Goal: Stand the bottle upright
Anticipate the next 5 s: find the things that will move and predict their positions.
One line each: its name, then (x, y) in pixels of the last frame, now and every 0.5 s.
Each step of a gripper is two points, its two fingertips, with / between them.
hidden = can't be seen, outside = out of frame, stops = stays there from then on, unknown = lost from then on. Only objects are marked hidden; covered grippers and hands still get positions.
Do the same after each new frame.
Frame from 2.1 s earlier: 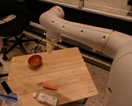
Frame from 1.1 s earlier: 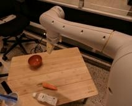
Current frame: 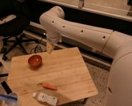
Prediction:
robot's right gripper: (48, 53)/(58, 41) (48, 53)/(58, 41) (45, 58)/(53, 44) (42, 71)/(49, 55) (40, 78)/(49, 64) (43, 83)/(49, 69) (41, 92)/(46, 74) (44, 97)/(49, 79) (45, 101)/(48, 82) (43, 94)/(43, 76) (38, 98)/(37, 80)

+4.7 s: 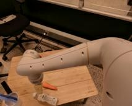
robot's right gripper: (39, 93)/(39, 76) (38, 99)/(37, 81) (34, 102)/(33, 84) (33, 105)/(34, 86) (32, 105)/(36, 86) (30, 105)/(35, 87) (31, 104)/(36, 86) (30, 104)/(36, 87) (31, 103)/(37, 86) (32, 103)/(38, 87) (34, 98)/(37, 91)

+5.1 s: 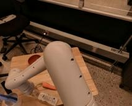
clear plastic bottle with white label: (46, 98) (45, 96) (44, 94) (43, 93) (42, 91) (40, 91) (38, 89) (37, 88) (36, 86) (35, 84) (34, 84)
robot's right gripper: (35, 97)/(36, 92) (35, 95)/(36, 91) (33, 92)/(34, 88) (31, 91)/(35, 84) (29, 88)/(33, 82) (26, 87)/(31, 80) (26, 84)/(30, 77) (25, 83)/(29, 76) (25, 82)/(30, 74) (24, 83)/(33, 68) (26, 85)/(35, 69)

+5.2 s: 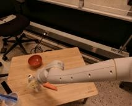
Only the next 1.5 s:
robot's right gripper: (27, 86)/(36, 70) (27, 86)/(36, 70) (27, 87)/(36, 71) (34, 87)/(40, 70)

